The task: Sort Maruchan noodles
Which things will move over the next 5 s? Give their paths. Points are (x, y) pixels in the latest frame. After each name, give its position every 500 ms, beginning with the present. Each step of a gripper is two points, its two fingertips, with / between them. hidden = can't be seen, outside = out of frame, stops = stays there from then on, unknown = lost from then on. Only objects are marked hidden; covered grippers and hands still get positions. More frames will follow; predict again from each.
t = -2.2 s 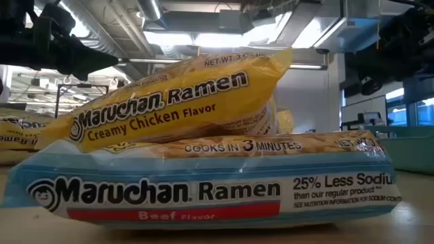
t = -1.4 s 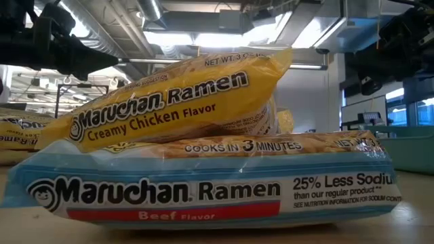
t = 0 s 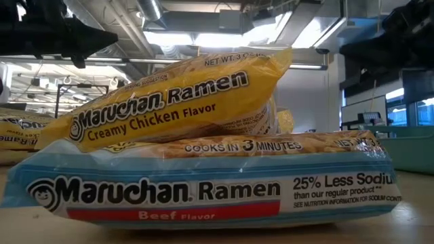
robot's left gripper: (119, 38)/(119, 37) (126, 40)/(126, 40) (139, 50)/(139, 50) (155, 47)/(155, 47) (142, 68)/(146, 65) (141, 77)/(148, 73) (117, 95)/(126, 94) (107, 119)/(117, 118) (115, 131)/(125, 127) (117, 143)/(127, 138) (122, 150)/(129, 142)
robot's right gripper: (340, 49)/(339, 50) (323, 44)/(323, 44) (302, 39)/(302, 39) (296, 41)/(296, 41) (296, 38)/(296, 46) (296, 28)/(297, 33) (277, 36)/(281, 43) (260, 46)/(263, 52) (260, 42)/(261, 49) (260, 40)/(261, 47) (260, 37)/(260, 46)

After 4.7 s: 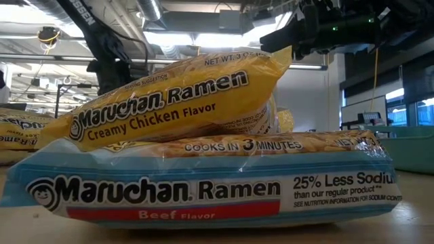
black Maruchan Fire Noodle packet: hidden hidden hidden hidden hidden hidden (178, 75) (182, 69) (188, 61) (194, 52) (192, 52)
robot's left gripper: (122, 145)/(131, 137) (125, 148)/(129, 143) (128, 146)/(128, 146) (141, 114)/(141, 114) (161, 90)/(161, 90) (168, 80)/(168, 80) (180, 60)/(180, 60) (183, 55)/(183, 55) (192, 42)/(192, 42) (199, 34)/(199, 34) (198, 32)/(199, 30)
robot's right gripper: (260, 40)/(261, 48) (260, 37)/(260, 46) (260, 38)/(260, 47) (258, 44)/(258, 54) (238, 49)/(240, 57) (215, 64)/(216, 73) (209, 66)/(211, 77) (208, 62)/(209, 75) (207, 57)/(208, 71) (202, 54)/(204, 65) (202, 58)/(204, 63)

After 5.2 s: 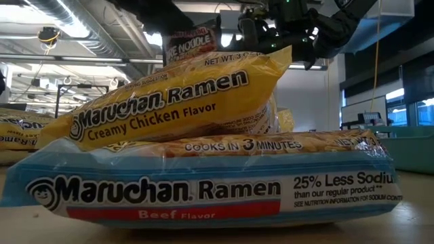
black Maruchan Fire Noodle packet: (192, 52) (192, 52) (192, 52) (192, 52) (202, 57) (216, 63) (229, 69) hidden hidden hidden hidden
robot's left gripper: (191, 27)/(192, 23) (176, 2)/outside (189, 27)/(189, 15) (194, 60)/(192, 54) (194, 62)/(192, 58) (212, 55)/(215, 54) (231, 76)/(234, 74) (231, 105)/(234, 105) (228, 118)/(232, 117) (222, 120)/(225, 120) (217, 116)/(220, 117)
robot's right gripper: (203, 60)/(204, 65) (203, 60)/(204, 64) (203, 60)/(204, 64) (203, 61)/(204, 64) (203, 57)/(205, 64) (273, 30)/(270, 37) (296, 22)/(293, 29) (292, 31)/(289, 37) stops

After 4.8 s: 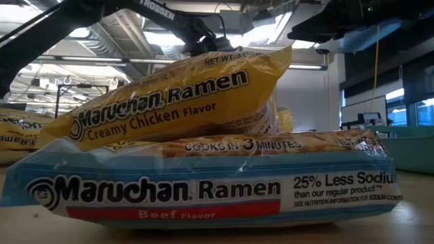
robot's left gripper: (217, 116)/(220, 116) (214, 118)/(217, 118) (209, 120)/(210, 120) (204, 117)/(207, 117) (202, 118)/(205, 118) (202, 120)/(205, 120) (204, 127)/(209, 128) (207, 127)/(211, 127) (204, 127)/(207, 128) (208, 128)/(209, 128) (209, 128)/(209, 128)
robot's right gripper: (292, 30)/(288, 36) (292, 29)/(288, 36) (292, 29)/(288, 36) (288, 29)/(285, 36) (265, 56)/(269, 57) (247, 85)/(255, 84) (244, 100)/(253, 99) (245, 103)/(253, 105) (244, 111)/(252, 112) (243, 112)/(250, 113) (245, 117)/(253, 117)

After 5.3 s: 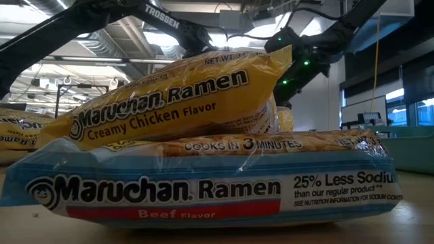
robot's left gripper: (209, 128)/(209, 128) (208, 127)/(208, 127) (198, 125)/(198, 125) (202, 124)/(203, 124) (199, 119)/(203, 120) (182, 108)/(186, 110) (169, 135)/(174, 136) (180, 138)/(185, 139) (181, 133)/(187, 133) (194, 99)/(199, 98) (194, 95)/(198, 94)
robot's right gripper: (242, 121)/(251, 122) (244, 129)/(254, 130) (239, 126)/(250, 128) (239, 126)/(249, 127) (238, 123)/(248, 123) (250, 112)/(259, 112) (252, 128)/(262, 129) (247, 137)/(256, 139) (250, 131)/(258, 133) (277, 117)/(285, 116) (295, 106)/(306, 109)

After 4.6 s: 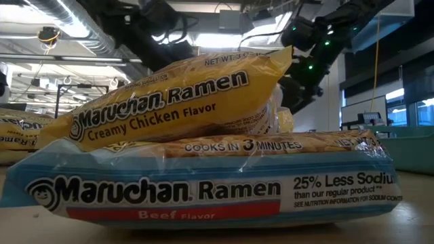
robot's left gripper: (194, 98)/(199, 97) (195, 95)/(199, 93) (195, 95)/(199, 93) (196, 94)/(200, 92) stops
robot's right gripper: (280, 113)/(288, 113) (300, 111)/(312, 114) (310, 120)/(322, 124) (305, 124)/(316, 130) (303, 123)/(316, 130) (294, 127)/(307, 134) (296, 129)/(305, 134) (297, 135)/(297, 135) (287, 128)/(287, 128) (286, 130)/(287, 131) (281, 127)/(283, 126)

